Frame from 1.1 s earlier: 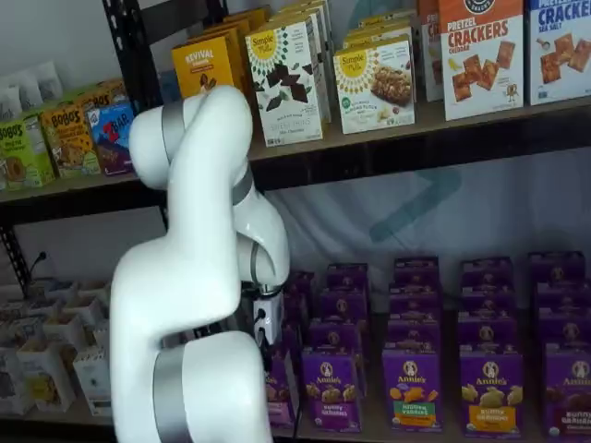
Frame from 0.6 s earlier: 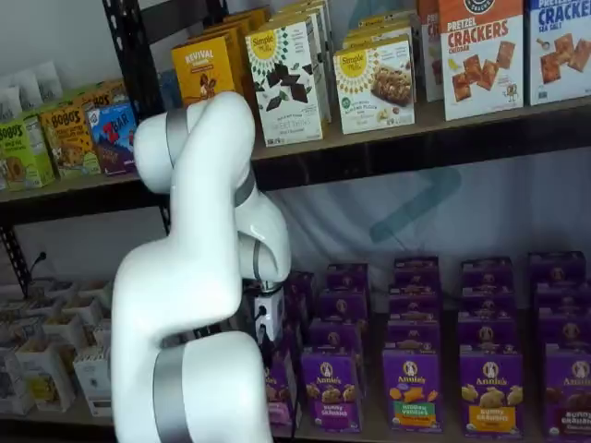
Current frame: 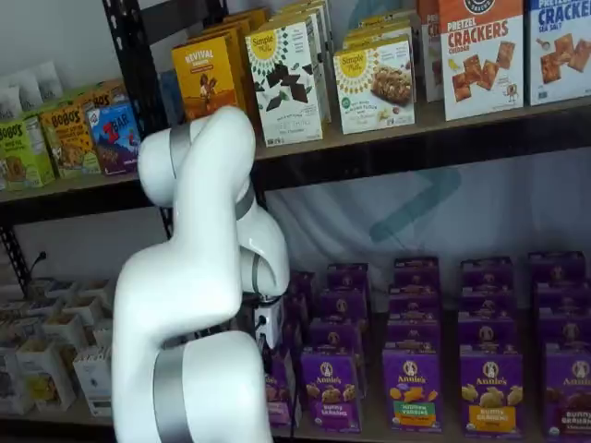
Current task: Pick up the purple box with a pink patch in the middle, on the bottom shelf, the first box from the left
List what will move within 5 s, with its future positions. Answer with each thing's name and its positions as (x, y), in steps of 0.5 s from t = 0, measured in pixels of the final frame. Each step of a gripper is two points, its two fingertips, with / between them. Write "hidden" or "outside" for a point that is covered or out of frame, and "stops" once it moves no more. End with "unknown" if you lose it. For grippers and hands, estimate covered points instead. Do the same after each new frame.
gripper: (268, 369)/(278, 341) (271, 374)/(280, 345) (272, 381)/(281, 353) (272, 384)/(281, 356) (273, 383)/(280, 360) (273, 382)/(280, 363) (273, 383)/(280, 365) (275, 382)/(279, 368) (275, 381)/(279, 370) stops

